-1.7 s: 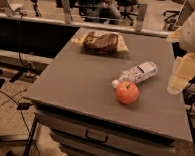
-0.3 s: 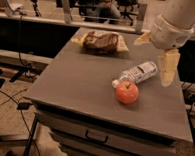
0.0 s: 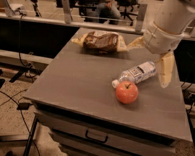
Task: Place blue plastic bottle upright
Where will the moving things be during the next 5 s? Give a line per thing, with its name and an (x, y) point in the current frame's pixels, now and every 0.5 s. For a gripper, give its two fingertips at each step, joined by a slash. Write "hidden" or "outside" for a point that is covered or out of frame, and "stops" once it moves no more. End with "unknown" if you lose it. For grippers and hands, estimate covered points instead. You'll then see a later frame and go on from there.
red apple: (127, 92) (127, 92) (127, 92) (127, 92) (126, 92) (124, 91) stops
robot gripper: (124, 49)/(164, 87) (121, 59)/(161, 93) (118, 63)/(156, 96) (115, 64)/(148, 98) (113, 65)/(143, 100) (113, 64)/(140, 98) (113, 59)/(141, 92) (114, 60)/(142, 92) (115, 62)/(142, 94) (116, 65)/(138, 91) (118, 69)/(134, 87)

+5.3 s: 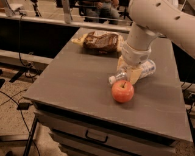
clear plastic bottle with blue label: (134, 72) (130, 64) (126, 57) (124, 51) (128, 51) (132, 49) (133, 48) (134, 49) (132, 49) (127, 47) (125, 41)
robot gripper: (119, 72)/(131, 85) (114, 64)/(127, 77) (110, 57)/(123, 69) (109, 51)/(121, 64) (112, 48)/(122, 62) (116, 43)/(125, 59) (121, 38)/(127, 57) (123, 37)/(128, 56) (123, 37)/(126, 56) (121, 35)/(123, 54) (121, 28)/(120, 47)

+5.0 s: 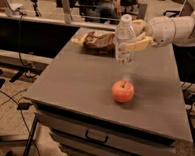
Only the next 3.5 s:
clear plastic bottle with blue label: (125, 41) (125, 45) (125, 52) (124, 55) (123, 57) (124, 58) (128, 58) (122, 59)
robot gripper: (121, 28)/(120, 47) (122, 32)/(121, 49) (122, 39)/(121, 54) (122, 42)/(121, 56) (122, 44)/(120, 58) (119, 41)/(124, 62) (118, 37)/(132, 69) (119, 35)/(132, 68)

